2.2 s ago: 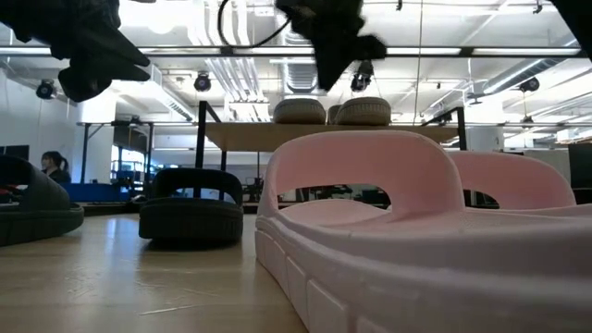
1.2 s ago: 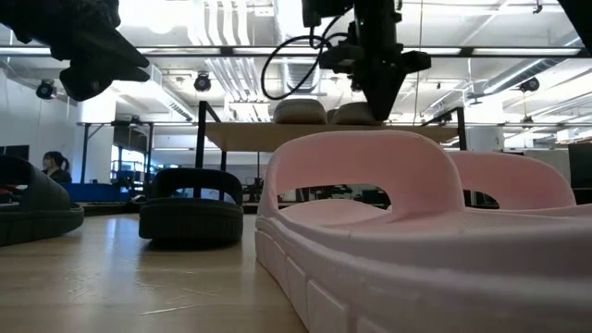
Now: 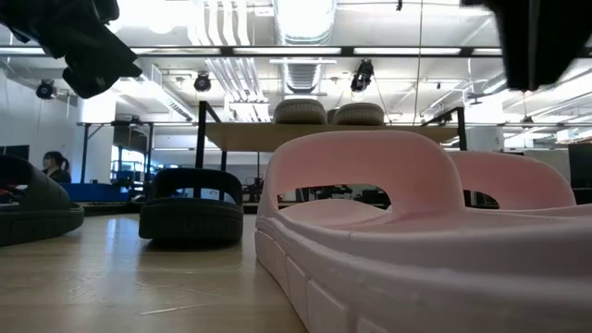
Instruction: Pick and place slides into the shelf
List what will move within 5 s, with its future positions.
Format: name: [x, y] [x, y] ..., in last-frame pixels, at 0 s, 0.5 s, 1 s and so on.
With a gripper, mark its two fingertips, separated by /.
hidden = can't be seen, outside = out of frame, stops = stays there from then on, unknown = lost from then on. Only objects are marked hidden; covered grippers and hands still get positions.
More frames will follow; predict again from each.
pink slide: [529, 211] [525, 209] [521, 207] [509, 206] [493, 208] [490, 209] stops
robot's left gripper: [140, 69]/[137, 57] [140, 69]/[137, 57] [141, 75]/[138, 63] [141, 78]/[139, 66] [144, 82]/[142, 71] [151, 83]/[149, 72] [153, 78]/[151, 67] [142, 80]/[139, 67] [119, 78]/[112, 62] [119, 91]/[112, 76] [119, 98]/[112, 84]
robot's right gripper: [532, 96]/[511, 97] [501, 173]/[485, 151] [463, 199]/[461, 194] [473, 183]/[472, 181] [448, 190]/[447, 189] [450, 200]/[448, 189] [462, 148]/[462, 139] [435, 30]/[462, 65] [448, 77]/[456, 92] [427, 115]/[428, 115] [398, 107]/[395, 104]

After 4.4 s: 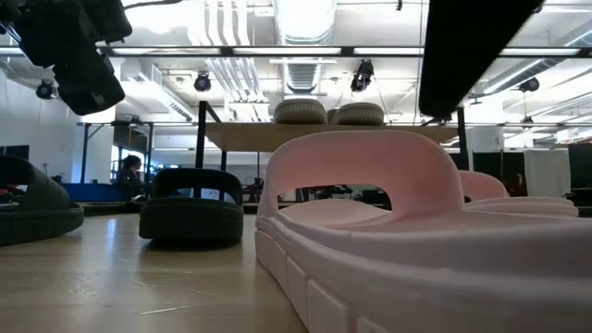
pink slide: [435, 242] [435, 242] [435, 242] [429, 233] [403, 184] [378, 157] [372, 193] [386, 191] [399, 208] stops
pink slide: [487, 206] [487, 206] [487, 206] [487, 206] [487, 206] [487, 206] [493, 206] [505, 206] stops
robot's left gripper: [119, 88]/[112, 74] [119, 95]/[112, 81] [118, 101]/[112, 87] [118, 105]/[111, 91] [117, 107]/[111, 93] [117, 107]/[111, 93] [117, 109]/[111, 95] stops
robot's right gripper: [428, 110]/[428, 113] [413, 96]/[409, 97] [388, 116]/[384, 113] [379, 166]/[369, 153] [356, 180]/[354, 176] [363, 139]/[362, 138] [393, 185]/[393, 184] [398, 167]/[397, 166] [411, 170]/[410, 154] [458, 117]/[483, 113] outside

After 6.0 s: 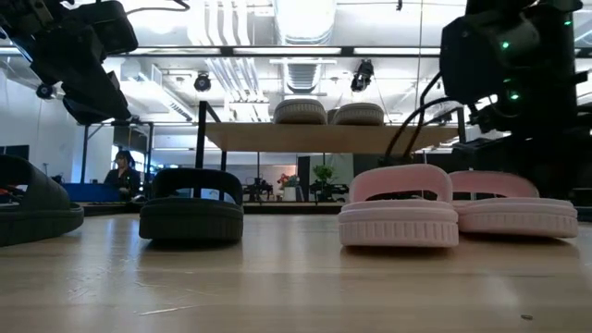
pink slide: [507, 206] [481, 206] [481, 206] [481, 206] [481, 206] [476, 206] [475, 205] [478, 204] stops
robot's right gripper: [547, 210]/[557, 207] [509, 205]/[519, 203] [532, 161]/[543, 159] [460, 154]/[471, 157] [392, 201]/[403, 203] [373, 188]/[382, 189] [438, 171]/[449, 171] [505, 219]/[518, 217] [546, 204]/[557, 201] [439, 219]/[453, 222] [406, 242]/[419, 244]

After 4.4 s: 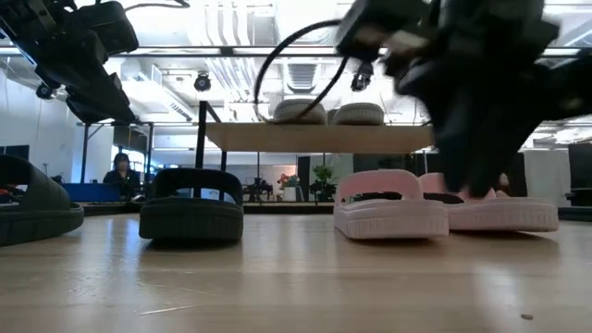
black slide: [191, 207] [191, 207] [191, 207] [191, 207] [191, 207] [191, 207] [191, 207] [191, 207] [227, 184] [272, 186] [299, 195]
robot's left gripper: [134, 116]/[129, 106] [134, 116]/[129, 106] [133, 116]/[128, 106] [44, 94]/[28, 76] [59, 34]/[46, 7] outside outside outside outside outside outside
robot's right gripper: [456, 195]/[470, 199] [403, 242]/[417, 245] [388, 200]/[401, 204] [316, 135]/[326, 142] [247, 69]/[252, 75] [243, 80]/[251, 85] [227, 155]/[233, 148] [195, 186]/[205, 172] [232, 187]/[233, 185] [298, 175]/[298, 175] [303, 194]/[306, 186]

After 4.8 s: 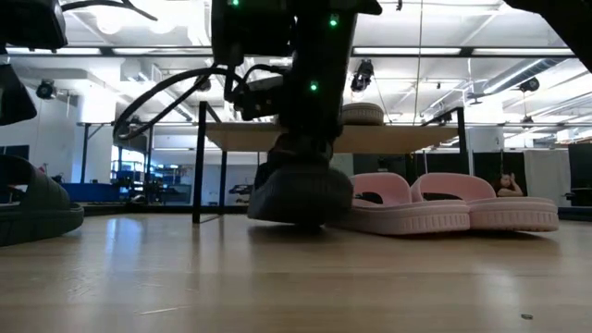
black slide: [300, 192] [298, 199] [297, 205] [296, 207] [296, 207] [308, 207] stops
robot's right gripper: [304, 187]/[305, 185] [295, 182]/[300, 169] [241, 136]/[250, 136] [225, 180]/[225, 179] [205, 201]/[205, 201] [234, 212]/[235, 212] [181, 151]/[182, 151] [183, 150]/[183, 150] [191, 149]/[191, 149] [196, 95]/[196, 95] [229, 24]/[229, 24]

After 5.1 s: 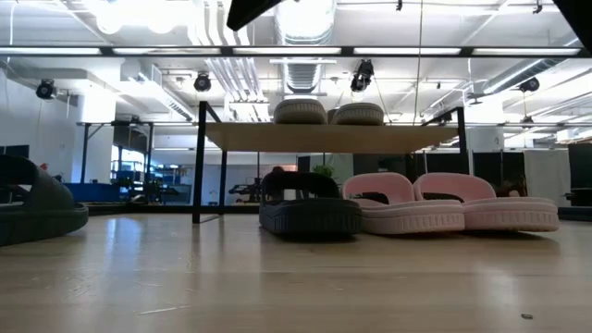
pink slide: [398, 206] [398, 206] [398, 206] [400, 206] [413, 206] stops
pink slide: [482, 204] [482, 204] [482, 204] [486, 205] [507, 205] stops
black slide: [31, 204] [53, 201] [105, 183] [181, 191] [220, 191] [221, 207] [221, 207] [221, 207] [221, 207] [221, 207] [228, 206]
robot's left gripper: outside [51, 181]/[49, 185] [160, 178]/[160, 178] [226, 178]/[226, 178] [251, 173]/[251, 174] [249, 177]/[254, 186] [215, 143]/[212, 138] [148, 109]/[147, 108] [167, 107]/[167, 107] [172, 137]/[172, 137] [216, 216]/[216, 216]
robot's right gripper: [233, 26]/[233, 26] [261, 44]/[261, 44] [266, 44]/[267, 44] [291, 51]/[291, 51] [292, 47]/[292, 47] [293, 47]/[293, 47] [300, 48]/[300, 48] [303, 46]/[303, 46] outside outside outside

